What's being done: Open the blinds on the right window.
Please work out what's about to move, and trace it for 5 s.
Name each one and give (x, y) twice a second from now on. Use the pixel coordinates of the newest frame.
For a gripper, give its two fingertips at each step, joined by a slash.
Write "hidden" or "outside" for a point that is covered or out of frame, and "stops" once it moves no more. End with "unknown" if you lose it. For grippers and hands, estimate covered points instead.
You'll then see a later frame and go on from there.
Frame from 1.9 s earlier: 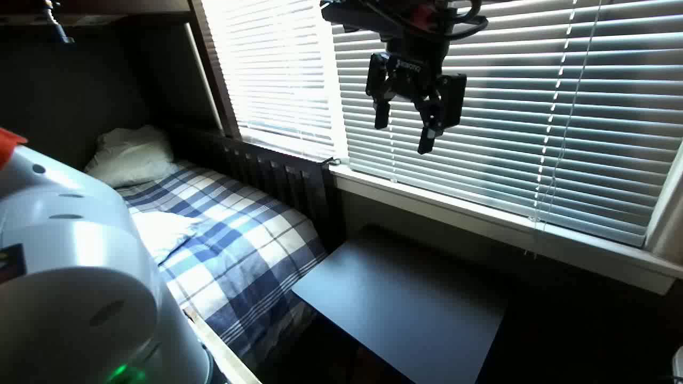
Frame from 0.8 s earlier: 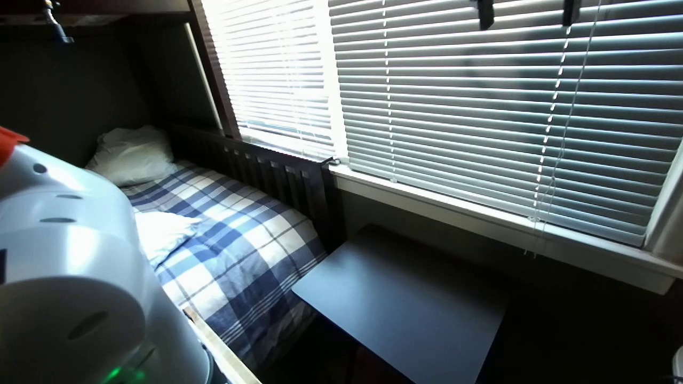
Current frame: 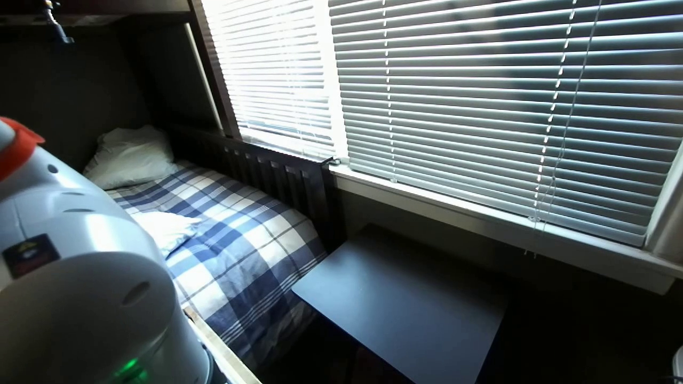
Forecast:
white horizontal window blinds: (504, 107) (504, 107) (503, 107) (502, 107) (501, 107) (504, 107) (500, 99) (500, 79) (502, 47) (476, 11) hidden
white pull cord: (565, 131) (565, 131) (563, 132) (560, 133) (558, 133) (553, 136) (523, 148) (466, 149) (447, 163) (459, 196) (481, 235)
gripper: outside outside outside outside outside outside outside outside (467, 65)/(465, 65) (474, 156)/(472, 156) (494, 226)/(493, 226)

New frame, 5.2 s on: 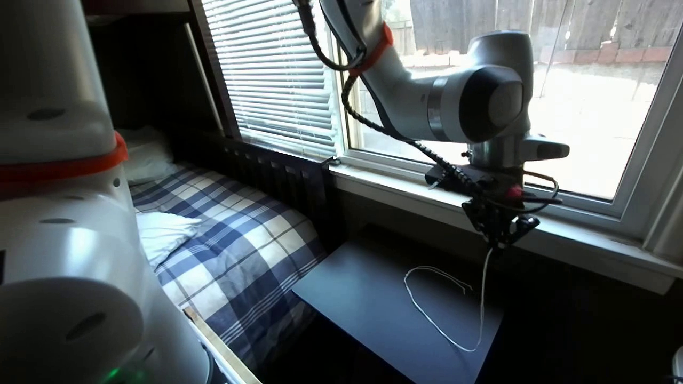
white pull cord: (490, 252) (494, 275) (510, 259) (540, 215) (542, 207) (538, 206) (543, 207) (537, 206) (542, 208) (548, 213) (545, 224)
gripper: (497, 254)/(496, 254) (500, 289)/(497, 287) (515, 287)/(489, 271) (571, 199)/(520, 180) (642, 23)/(562, 27) outside outside outside outside outside outside

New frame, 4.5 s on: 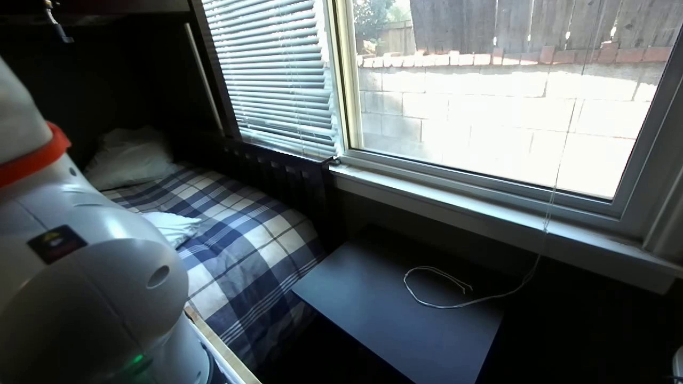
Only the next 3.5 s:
white pull cord: (549, 213) (545, 224) (541, 235) (536, 246) (532, 255) (536, 266) (541, 261) (542, 232)
gripper: outside (597, 5)/(595, 6) (576, 82)/(575, 82) (558, 141)/(557, 141) (551, 192)/(550, 191) (535, 251)/(525, 247) (540, 272)/(499, 257) (532, 202)/(471, 187)

